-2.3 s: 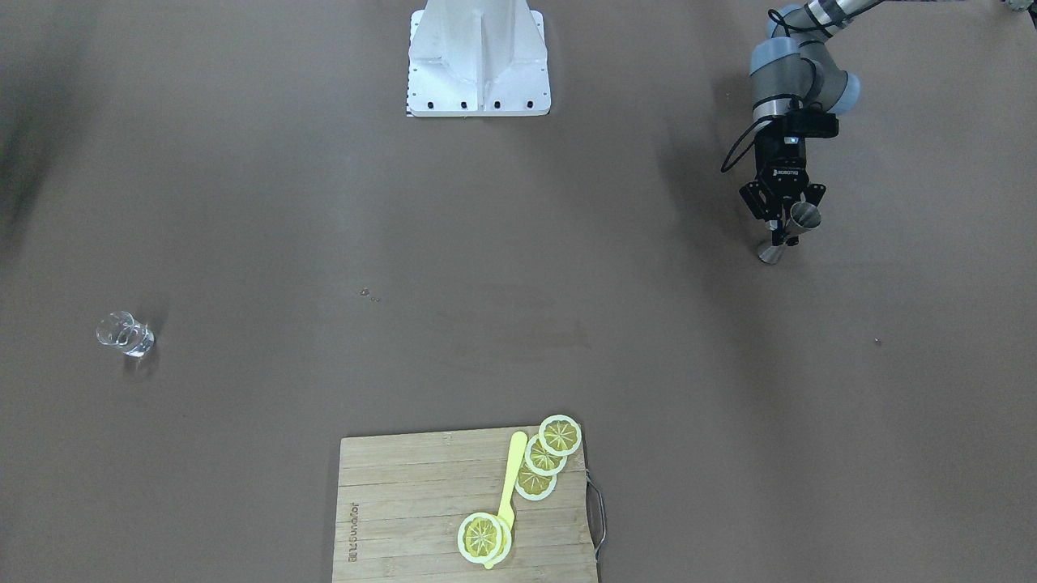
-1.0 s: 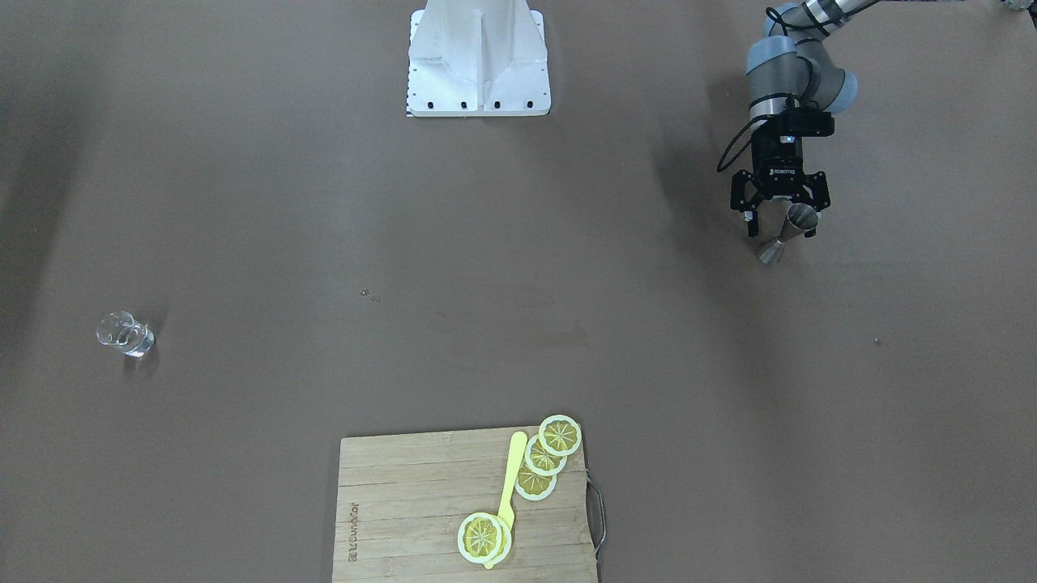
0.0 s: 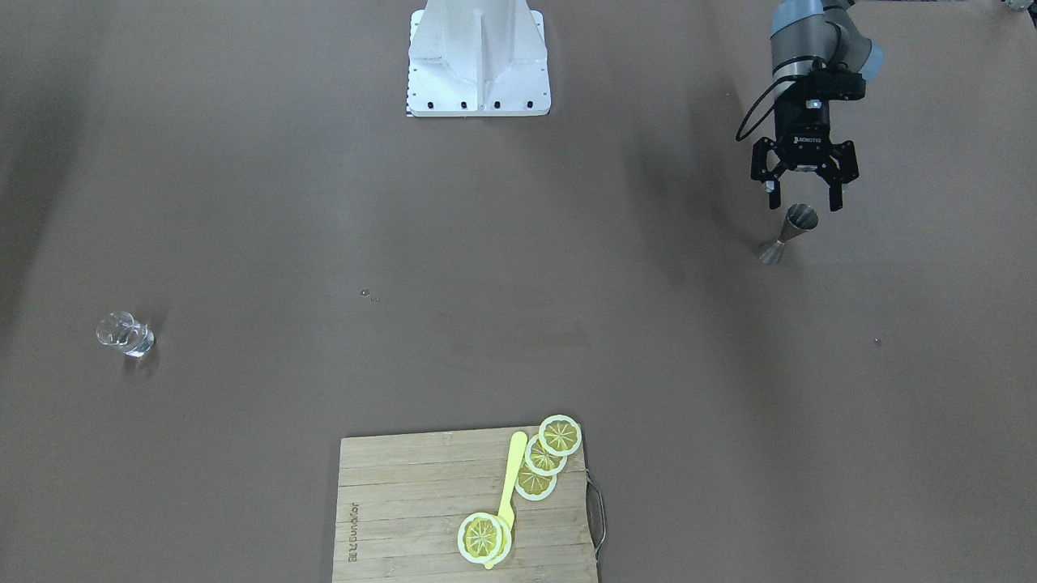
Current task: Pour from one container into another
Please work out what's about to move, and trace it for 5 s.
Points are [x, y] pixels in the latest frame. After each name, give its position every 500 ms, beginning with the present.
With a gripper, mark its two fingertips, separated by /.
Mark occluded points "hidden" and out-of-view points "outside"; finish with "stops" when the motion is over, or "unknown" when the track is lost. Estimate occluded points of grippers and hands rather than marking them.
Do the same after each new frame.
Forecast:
robot's left gripper: [834, 212]/[777, 210] [842, 188]/[779, 184] [825, 182]/[759, 176] [783, 205]/[715, 199] [745, 241]/[675, 235] [731, 277]/[659, 270] [732, 291]/[662, 284] [796, 287]/[724, 284] [852, 283]/[776, 281] [866, 286]/[789, 282] [968, 282]/[890, 274]

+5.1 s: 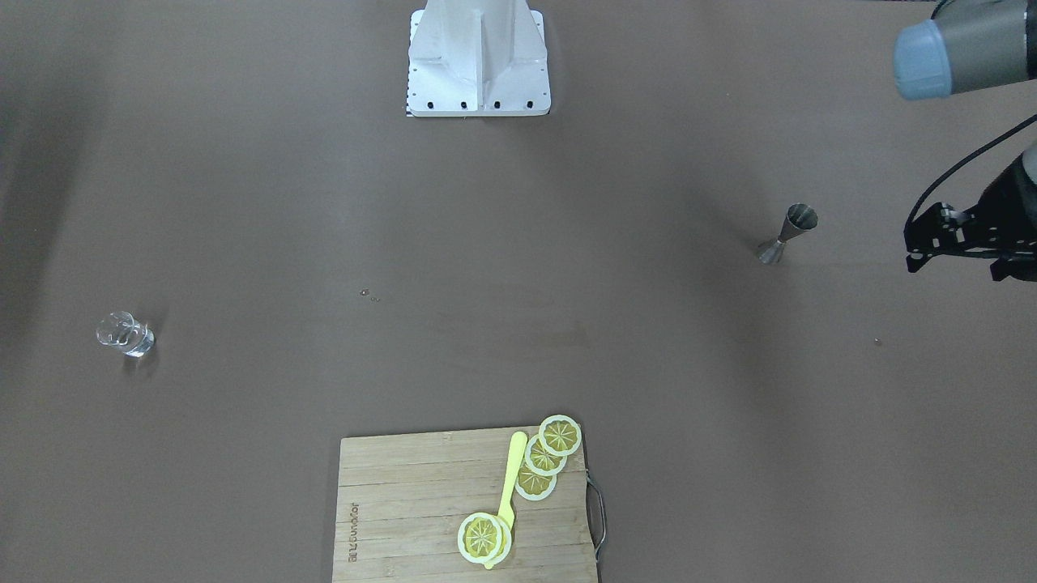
robot's left gripper: [988, 277]/[910, 268] outside/[992, 226] outside/[1027, 187] outside/[1033, 175] outside outside outside outside outside stops

